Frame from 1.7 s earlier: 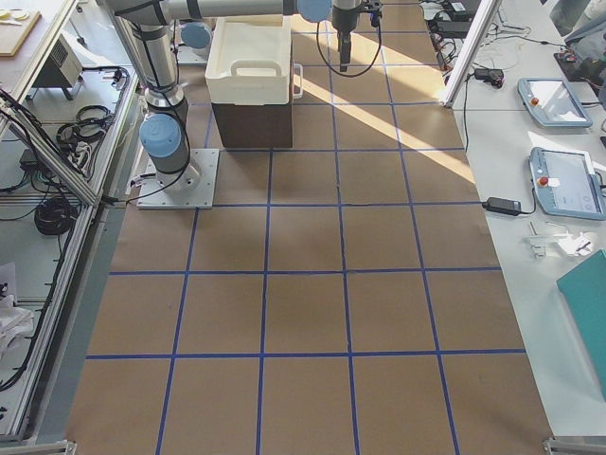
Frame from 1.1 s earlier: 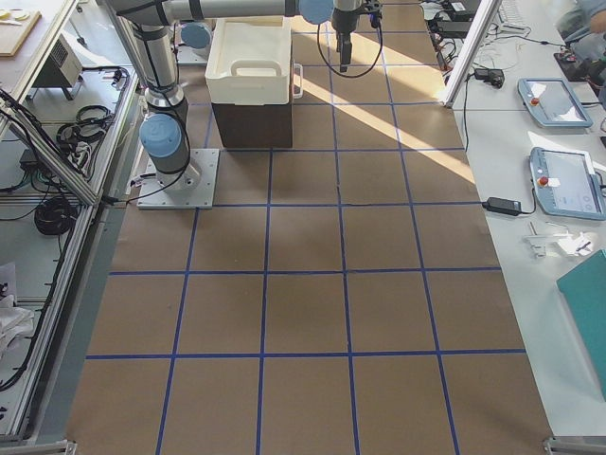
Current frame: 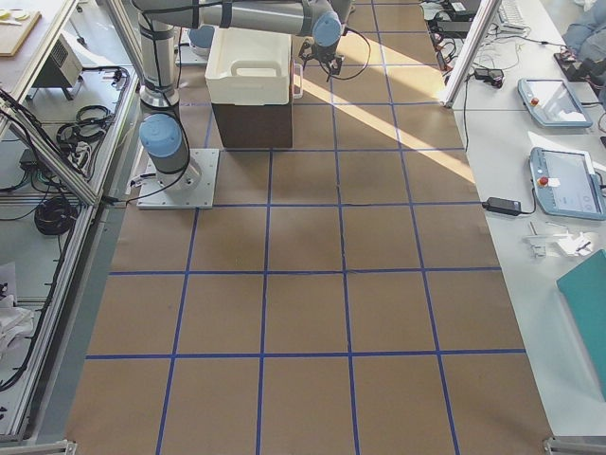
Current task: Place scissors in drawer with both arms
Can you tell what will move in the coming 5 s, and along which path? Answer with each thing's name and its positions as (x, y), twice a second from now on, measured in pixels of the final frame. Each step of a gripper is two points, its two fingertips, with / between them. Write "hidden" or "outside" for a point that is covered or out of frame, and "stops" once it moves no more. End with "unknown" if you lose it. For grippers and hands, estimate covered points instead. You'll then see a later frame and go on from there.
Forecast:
wooden drawer with white handle: (272, 86) (272, 86) (272, 86) (272, 86) (277, 85) (281, 85) (286, 85) (291, 85) (295, 85) (300, 84) (306, 85)
robot's left gripper: outside outside outside outside (353, 3)/(337, 6) (354, 10)/(339, 12) (352, 15)/(338, 17) (352, 16)/(338, 18) (352, 17)/(338, 19) (349, 19)/(342, 20) (351, 16)/(344, 17)
robot's right gripper: (304, 71)/(326, 81) (304, 74)/(327, 80) (303, 78)/(325, 83) (299, 83)/(322, 88) (304, 85)/(326, 89) (311, 85)/(333, 88) (315, 83)/(338, 86) (320, 81)/(343, 84) (323, 82)/(345, 84) (329, 82)/(352, 82) (337, 82)/(361, 82)

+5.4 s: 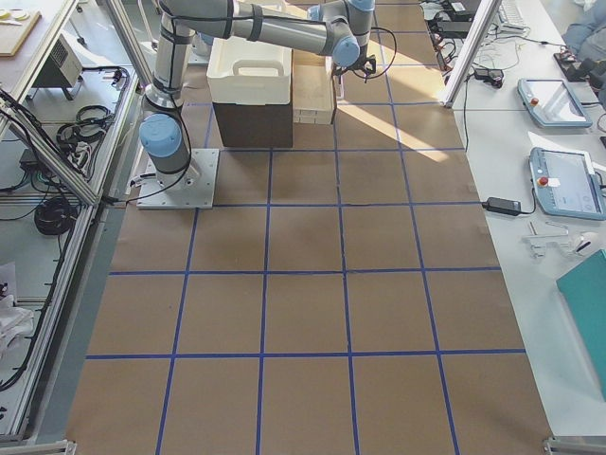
orange-handled scissors: hidden hidden hidden hidden hidden hidden hidden (320, 55) (317, 58) (312, 64) (312, 71)
robot's left gripper: (356, 13)/(349, 13) (355, 7)/(348, 7) outside outside (352, 2)/(345, 2) (353, 15)/(345, 15) (345, 32)/(336, 32) (330, 52)/(321, 52) (319, 64)/(310, 63) (315, 69)/(306, 68) (315, 71)/(305, 70)
robot's right gripper: (340, 83)/(364, 83) (344, 83)/(367, 82) (347, 81)/(370, 81) (349, 74)/(373, 78) (345, 62)/(368, 73) (332, 42)/(344, 60) (304, 35)/(313, 54) (309, 38)/(317, 56) (316, 41)/(324, 59) stops

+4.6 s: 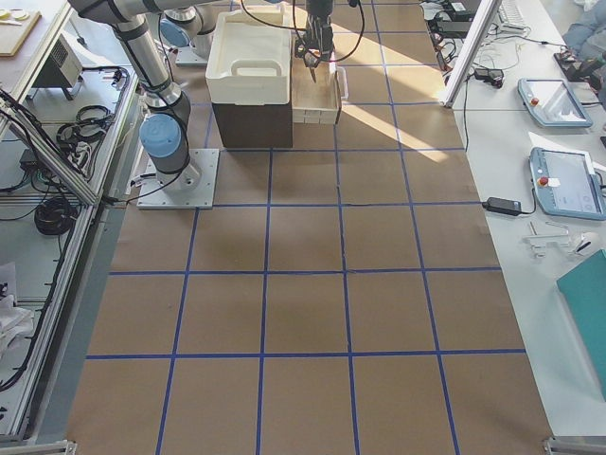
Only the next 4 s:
orange-handled scissors: (312, 64) (312, 72) (312, 78) stops
robot's left gripper: (315, 69)/(306, 69) (315, 71)/(305, 70) (323, 60)/(305, 61) (332, 33)/(317, 39) (339, 3)/(332, 13) outside outside outside outside

